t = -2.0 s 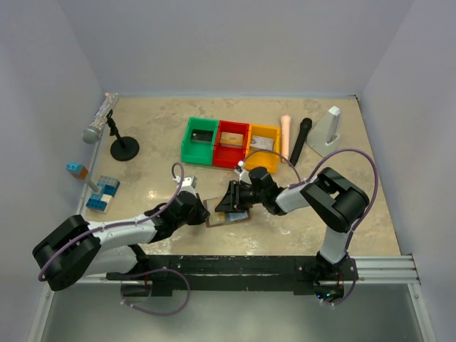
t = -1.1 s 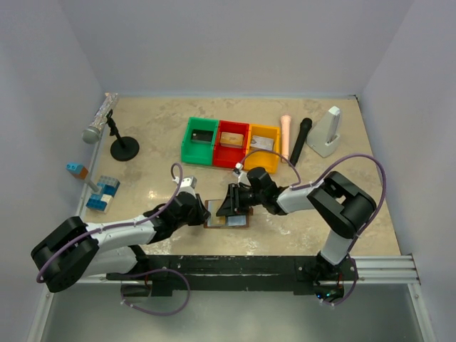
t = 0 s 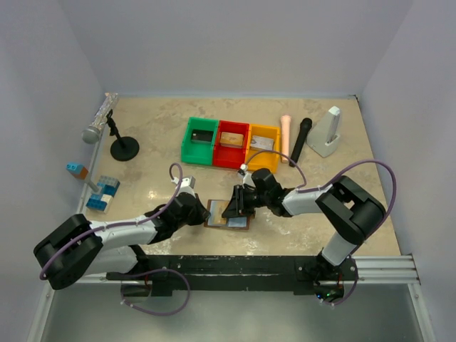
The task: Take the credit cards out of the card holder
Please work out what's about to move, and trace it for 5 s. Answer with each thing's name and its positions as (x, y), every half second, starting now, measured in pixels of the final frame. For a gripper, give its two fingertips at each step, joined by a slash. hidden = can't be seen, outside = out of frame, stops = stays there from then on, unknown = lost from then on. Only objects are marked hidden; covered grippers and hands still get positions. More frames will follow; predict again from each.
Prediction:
gold credit card: (221, 213) (222, 212) (224, 210) (223, 210) (225, 210) (227, 209) (230, 209) (232, 208) (239, 206) (245, 199) (243, 198)
robot's left gripper: (209, 213)/(209, 213) (211, 212)/(211, 212) (213, 212)/(213, 212) (213, 212)/(213, 212) (212, 213)/(212, 213) (212, 212)/(212, 212) (212, 212)/(212, 212) (212, 212)/(212, 212) (212, 213)/(212, 213) (207, 214)/(212, 213) (218, 204)/(224, 207)
robot's right gripper: (222, 216)/(225, 216) (221, 214)/(225, 215) (219, 211)/(223, 213) (217, 211)/(222, 212) (220, 211)/(223, 212) (222, 211)/(226, 212) (226, 210)/(229, 211) (229, 210)/(230, 210) (236, 211)/(236, 211) (245, 204)/(245, 204) (243, 204)/(243, 204)

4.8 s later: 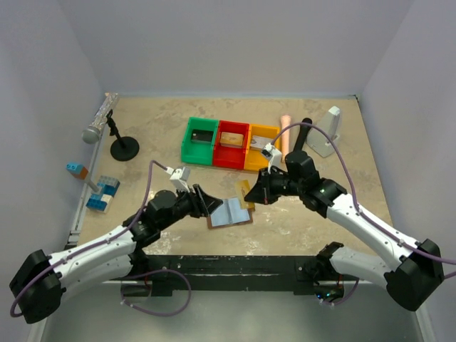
gold credit card: (245, 194) (238, 207) (236, 208) (235, 208) (234, 203) (233, 180) (233, 156) (232, 132) (232, 137) stops
robot's left gripper: (213, 200)/(222, 201) (222, 205)/(227, 210) (228, 208)/(230, 212) (230, 212)/(230, 213) (230, 215)/(231, 215) (228, 209)/(228, 209) (232, 158)/(232, 158) (235, 137)/(235, 137) (234, 142)/(234, 142) stops
robot's right gripper: (245, 198)/(245, 198) (240, 210)/(240, 210) (237, 212)/(237, 212) (236, 212)/(236, 212) (235, 211)/(235, 211) (238, 214)/(243, 210) (255, 206)/(266, 200) (262, 212)/(272, 205) (263, 214)/(273, 207) stops

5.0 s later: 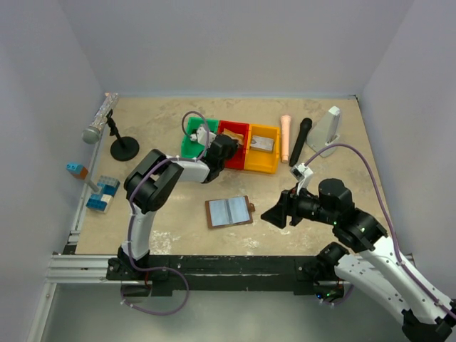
robot's left gripper: (236, 141)/(236, 141) (237, 141)/(239, 139) (238, 141)/(240, 138) (234, 144)/(234, 143) (231, 145)/(231, 145) (233, 149)/(233, 149) (233, 149)/(233, 149) (235, 149)/(235, 149) (230, 144)/(230, 144) (193, 190)/(211, 184) (179, 206)/(198, 198)
robot's right gripper: (261, 215)/(271, 209) (261, 215)/(271, 209) (260, 215)/(271, 209) (260, 215)/(271, 209) (259, 215)/(269, 209) (258, 215)/(269, 209) (257, 213)/(268, 208) (255, 212)/(266, 207) (255, 211)/(267, 206) (248, 216)/(268, 209) (246, 207)/(260, 203)

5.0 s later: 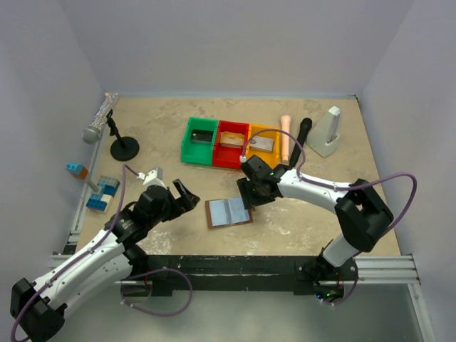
robot's left gripper: (179, 207)/(198, 198) (181, 209)/(198, 201) (197, 214)/(213, 212) (218, 210)/(232, 212) (227, 213)/(240, 216) (231, 214)/(244, 217) (232, 215)/(243, 217) (230, 212)/(237, 214) (221, 209)/(229, 210) (213, 204)/(223, 206) (235, 212)/(237, 213)
robot's right gripper: (246, 207)/(260, 203) (252, 206)/(255, 206) (255, 207)/(255, 207) (252, 210)/(253, 210) (252, 210)/(252, 210) (252, 211)/(252, 211) (251, 211)/(252, 211) (252, 211)/(252, 211) (253, 211)/(254, 211) (259, 212)/(259, 212) (260, 212)/(260, 212)

